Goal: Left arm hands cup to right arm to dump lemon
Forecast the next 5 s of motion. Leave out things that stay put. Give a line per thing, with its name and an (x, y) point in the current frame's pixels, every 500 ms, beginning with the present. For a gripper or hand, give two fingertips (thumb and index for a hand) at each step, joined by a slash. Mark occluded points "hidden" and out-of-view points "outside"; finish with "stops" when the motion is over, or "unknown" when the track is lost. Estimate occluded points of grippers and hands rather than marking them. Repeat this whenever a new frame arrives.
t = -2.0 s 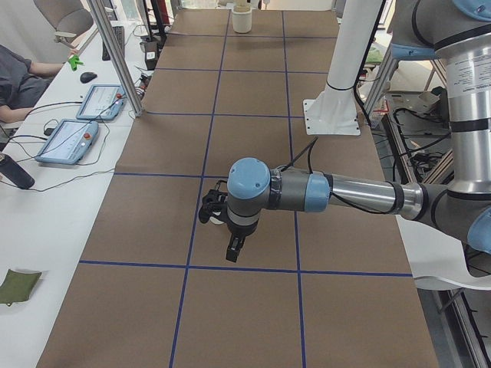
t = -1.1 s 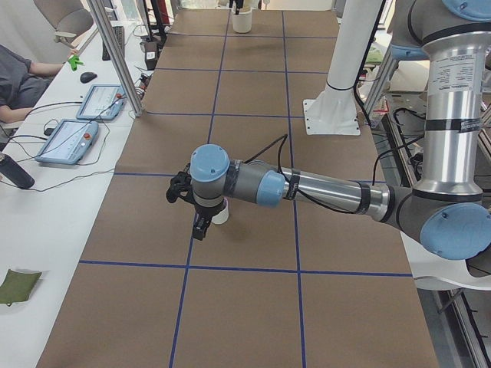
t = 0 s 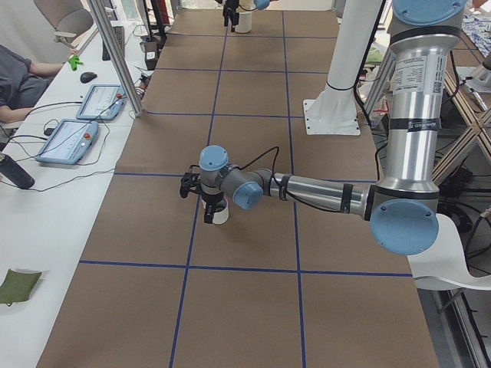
white cup with handle: (217, 212) (217, 212) (214, 204) (208, 177) (206, 150) (206, 123) (206, 96) (210, 86) (215, 82) (221, 77) (225, 74)
human hand (as seen) on the left: (31, 110)/(35, 112) (31, 110)/(35, 112) (31, 109)/(35, 112) (30, 108)/(35, 111) (30, 108)/(35, 110) (30, 108)/(35, 110) (30, 108)/(35, 110) (33, 103)/(38, 105) (37, 96)/(43, 98) (41, 89)/(47, 90) (41, 79)/(48, 82)
human hand (as seen) on the right: (70, 65)/(76, 67) (50, 49)/(57, 44) (32, 38)/(37, 30) (16, 42)/(15, 35) (9, 41)/(6, 35) (8, 37)/(7, 30) (7, 33)/(7, 25) (15, 43)/(16, 37) (27, 57)/(28, 56) (38, 71)/(41, 74) outside
robot's left gripper: (209, 222)/(214, 202) (211, 220)/(213, 210) (213, 215)/(213, 214) (209, 189)/(209, 188) (201, 144)/(201, 144) (204, 109)/(204, 108) (210, 91)/(210, 91) (210, 86)/(209, 86) (215, 84)/(215, 83) (225, 79)/(225, 78) (232, 75)/(231, 74)
robot's right gripper: (234, 34)/(227, 29) (234, 34)/(228, 29) (234, 35)/(227, 30) (228, 38)/(220, 32) (224, 55)/(215, 47) (220, 62)/(209, 55) (225, 71)/(213, 62) (232, 77)/(221, 66) stops

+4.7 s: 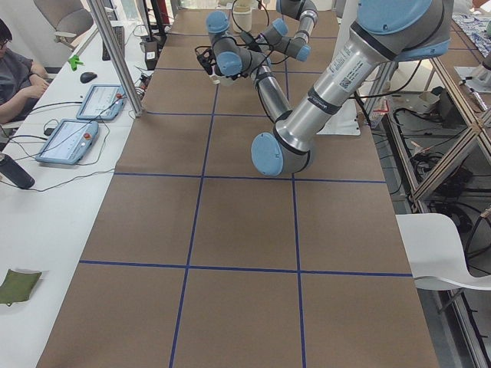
white cup with handle: (223, 76) (227, 73) (227, 72) (227, 72) (225, 69) (220, 63) (216, 57) (213, 47) (210, 32) (207, 17) (214, 10)
human hand (as seen) on the left: (42, 86)/(48, 87) (41, 74)/(48, 78) (41, 73)/(49, 77) stops
robot's left gripper: (228, 77)/(228, 77) (233, 73)/(233, 73) (235, 72)/(234, 72) (234, 73)/(232, 68) (221, 77)/(213, 59) (205, 99)/(201, 78) (185, 137)/(191, 117) (181, 172)/(192, 152) (185, 188)/(198, 167) (200, 200)/(211, 178) (204, 205)/(213, 182)
robot's right gripper: (233, 79)/(223, 67) (233, 79)/(223, 67) (233, 79)/(223, 68) (233, 81)/(224, 69) (233, 82)/(224, 71) (230, 79)/(222, 67) (225, 72)/(216, 60) (221, 65)/(212, 53) (220, 58)/(211, 46) (216, 32)/(208, 23) (225, 10)/(219, 4)

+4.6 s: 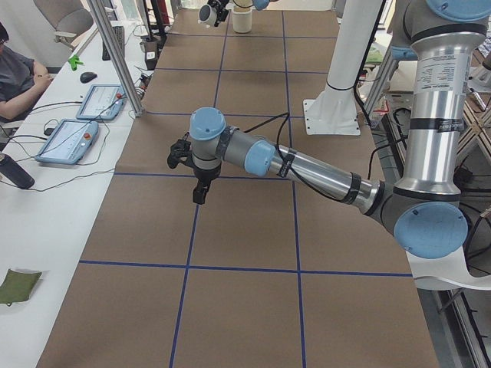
white cup with handle: (207, 15) (215, 9) (222, 3) hidden hidden hidden hidden hidden hidden hidden hidden
robot's right gripper: (216, 28)/(209, 20) (226, 9)/(220, 3) (238, 4)/(235, 1) (243, 3)/(242, 3) (243, 1)/(246, 5) outside/(247, 4) outside/(247, 2) outside outside outside outside

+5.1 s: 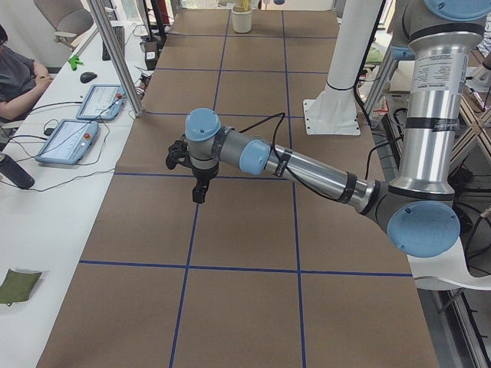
white cup with handle: hidden hidden hidden hidden hidden hidden hidden (211, 10) (204, 13) (203, 19) (204, 26)
yellow lemon slice: (245, 5) (252, 27) (254, 32) (256, 34) stops
human hand (as seen) on the left: (44, 75)/(52, 79) (44, 75)/(52, 79) (44, 75)/(52, 79) (44, 75)/(52, 79) (44, 75)/(52, 79) (44, 75)/(52, 79) (44, 76)/(52, 79) (44, 76)/(51, 79) (44, 75)/(52, 78) (52, 71)/(59, 74) (62, 65)/(69, 69)
robot's left gripper: (201, 201)/(211, 178) (202, 201)/(211, 179) (202, 202)/(211, 179) (202, 203)/(211, 180) (202, 201)/(211, 179) (200, 187)/(207, 165) (197, 161)/(201, 139) (203, 134)/(205, 113) (208, 126)/(211, 105) (210, 125)/(212, 105) (218, 125)/(218, 105)
robot's right gripper: outside outside outside outside outside outside/(237, 3) (228, 14)/(224, 14) (215, 22)/(208, 20) (209, 26)/(202, 23) (207, 27)/(200, 24) (212, 40)/(204, 36)

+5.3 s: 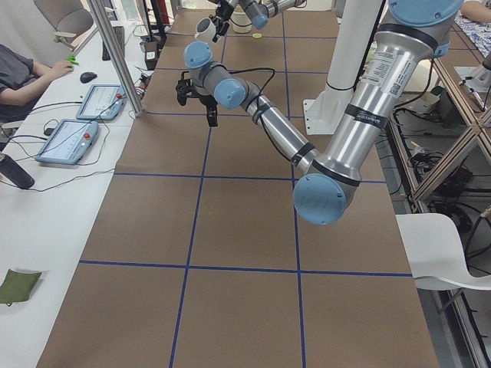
white cup with handle: (205, 30) (209, 39) (211, 49) (214, 59) (216, 69) (217, 72) (217, 71) (218, 72) (220, 72) (222, 73) (219, 77)
green-handled reacher tool: (91, 37) (90, 37) (90, 37) (89, 36) (89, 36) (85, 37) (66, 23) (63, 16) (92, 30) (120, 44) (142, 49)
human hand (as seen) on the left: (68, 62)/(74, 67) (66, 61)/(72, 66) (66, 61)/(73, 65) (67, 60)/(74, 65) (67, 60)/(74, 64) (66, 57)/(73, 63) (56, 49)/(64, 56) (52, 47)/(61, 54) (63, 57)/(70, 63) (73, 66)/(79, 71) (88, 66)/(93, 70)
robot's left gripper: (215, 126)/(216, 106) (218, 115)/(219, 96) (216, 103)/(215, 85) (216, 96)/(214, 79) (217, 83)/(212, 66) (221, 82)/(216, 66) (223, 78)/(220, 68) (222, 74)/(222, 72) stops
robot's right gripper: (214, 42)/(206, 38) (214, 51)/(206, 44) (216, 67)/(209, 58) (221, 80)/(214, 68) (221, 82)/(215, 71) (222, 82)/(216, 70) (222, 81)/(216, 70) (222, 81)/(216, 70) (223, 81)/(216, 69) (227, 78)/(220, 65) (238, 76)/(230, 64)

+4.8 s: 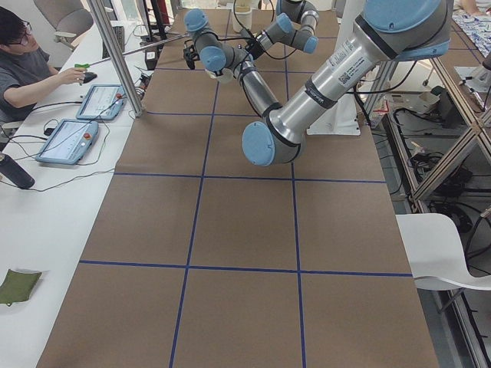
white cup with handle: (222, 73) (213, 85) (204, 97) (197, 112) (204, 142) (210, 173) (216, 202) hidden hidden hidden (216, 202)
yellow lemon slice: hidden hidden hidden (253, 37) (228, 46) (204, 56) (179, 65) (176, 65) (173, 66) stops
green-handled reacher tool: (135, 51) (157, 46) (178, 42) (193, 40) (167, 50) (142, 61) (119, 70) (145, 52) (170, 35) (182, 28) (176, 33)
human hand (as seen) on the left: (81, 69)/(86, 74) (102, 60)/(108, 64) (124, 51)/(130, 55) (138, 45)/(143, 48) (108, 55)/(114, 58) (78, 65)/(85, 68) (49, 75)/(57, 78) (80, 61)/(87, 63) (110, 47)/(117, 49) (124, 42)/(131, 45) (117, 50)/(126, 51)
robot's left gripper: (221, 75)/(221, 74) (212, 77)/(211, 77) (194, 93)/(194, 92) (199, 125)/(199, 124) (208, 173)/(208, 172) (213, 198)/(214, 198) (213, 204)/(214, 200) (209, 215)/(216, 196) (215, 246)/(226, 222) (226, 264)/(237, 237) (228, 262)/(240, 234)
robot's right gripper: (234, 77)/(226, 65) (243, 72)/(234, 60) (232, 65)/(225, 54) (221, 56)/(216, 45) (216, 46)/(213, 37) (216, 32)/(213, 22) (218, 28)/(215, 19) (218, 18)/(215, 10) (227, 9)/(224, 2) (233, 9)/(231, 2) (234, 9)/(232, 2)

